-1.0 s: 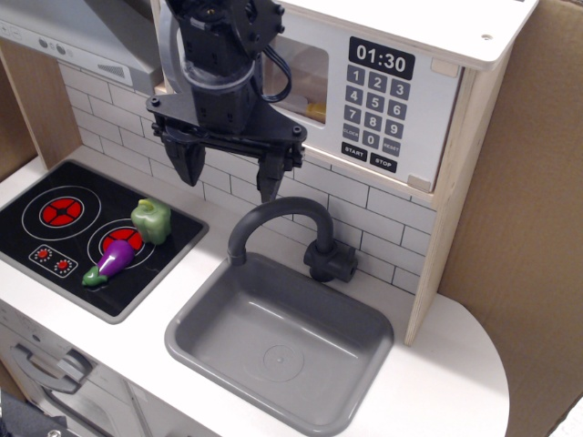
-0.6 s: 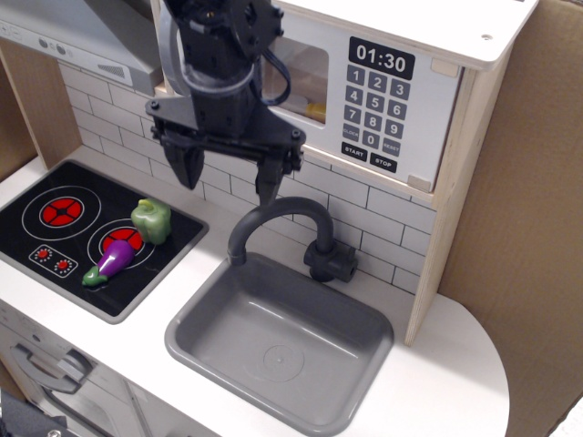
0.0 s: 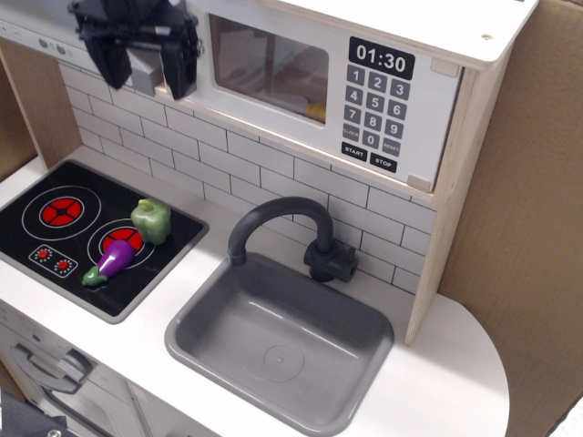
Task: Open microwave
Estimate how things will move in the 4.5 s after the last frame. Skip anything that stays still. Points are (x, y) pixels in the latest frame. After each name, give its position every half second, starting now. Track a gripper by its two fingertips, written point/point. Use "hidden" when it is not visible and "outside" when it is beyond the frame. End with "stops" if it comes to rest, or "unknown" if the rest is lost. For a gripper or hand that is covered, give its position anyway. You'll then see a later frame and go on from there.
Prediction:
white microwave door: (305, 83) (305, 83) (305, 83) (299, 87) (294, 92) (282, 104) (271, 117) (271, 117) (271, 117) (262, 147)
black robot gripper: (117, 88)/(178, 99) (120, 68)/(175, 80) (137, 59)/(186, 71) (133, 72)/(170, 81) (130, 85)/(154, 92) (118, 96)/(145, 102) (136, 50)/(201, 52) outside (127, 50)/(179, 58) (153, 119)/(221, 136)

